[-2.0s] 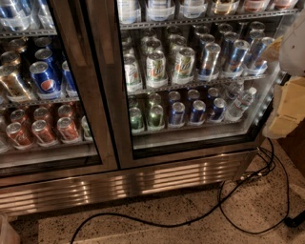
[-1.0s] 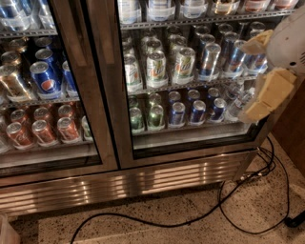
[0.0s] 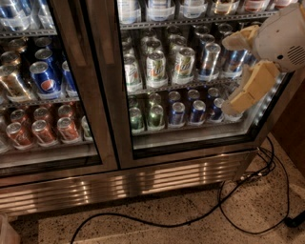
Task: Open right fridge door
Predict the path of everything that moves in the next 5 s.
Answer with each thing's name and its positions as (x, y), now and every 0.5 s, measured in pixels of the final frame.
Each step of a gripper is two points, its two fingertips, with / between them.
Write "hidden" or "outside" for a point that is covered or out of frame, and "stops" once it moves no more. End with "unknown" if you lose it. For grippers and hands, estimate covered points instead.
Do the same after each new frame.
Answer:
robot gripper: (224, 42)/(224, 109) (210, 40)/(203, 107) (199, 36)/(191, 104) (187, 33)/(179, 101) (160, 30)/(156, 95) (146, 23)/(146, 88) (140, 20)/(142, 85) (125, 20)/(125, 71) (116, 18)/(118, 66) (112, 15)/(116, 64) (112, 16)/(117, 64)

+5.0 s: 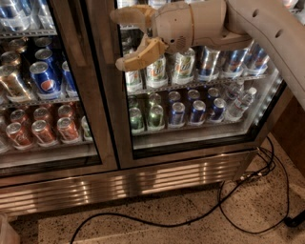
robot gripper: (112, 16)/(117, 64) (111, 21)/(115, 59) (103, 30)/(105, 60) (104, 31)/(107, 61) (104, 31)/(107, 62) (103, 31)/(106, 62) (102, 31)/(103, 54) (102, 32)/(105, 43) (99, 31)/(103, 38) (95, 30)/(99, 36) (93, 29)/(98, 36)

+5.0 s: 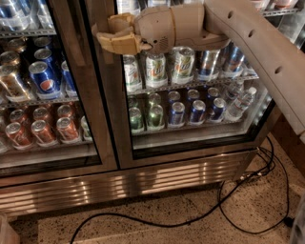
robot gripper: (93, 29)/(98, 36) (92, 28)/(96, 35) (91, 28)/(94, 34) (90, 28)/(93, 33) (88, 28)/(90, 32) (86, 26)/(87, 31) (85, 26)/(86, 30) (82, 25)/(84, 30) (80, 25)/(81, 30) (79, 27)/(80, 32) (77, 26)/(78, 30)

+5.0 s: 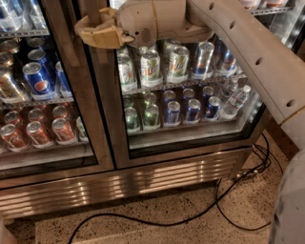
robot gripper: (77, 26)/(78, 30) (76, 25)/(78, 30) (76, 24)/(77, 29) (75, 24)/(77, 28) (75, 23)/(76, 28) (75, 23)/(76, 28) (74, 22)/(76, 27) (74, 22)/(75, 27) (73, 20)/(75, 25) (73, 17)/(74, 22) (71, 14)/(73, 19)

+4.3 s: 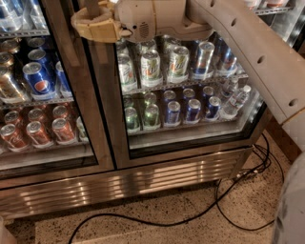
robot gripper: (73, 18)/(74, 23) (72, 15)/(73, 20) (71, 12)/(72, 17) (69, 9)/(71, 14) (68, 8)/(69, 12) (68, 7)/(69, 12) (67, 7)/(69, 11) (67, 7)/(68, 12) (67, 7)/(68, 12) (66, 6)/(68, 11) (67, 4)/(68, 9)

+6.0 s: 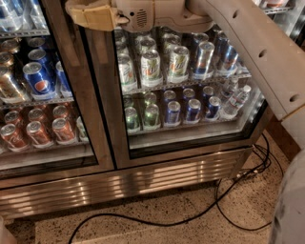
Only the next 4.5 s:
robot gripper: (67, 4)/(68, 9) (67, 5)/(68, 9) (67, 5)/(68, 10) (67, 6)/(68, 10) (67, 5)/(68, 10) (67, 4)/(69, 9) (67, 3)/(69, 8) (67, 2)/(74, 34) (68, 2)/(76, 43) (69, 2)/(76, 44)

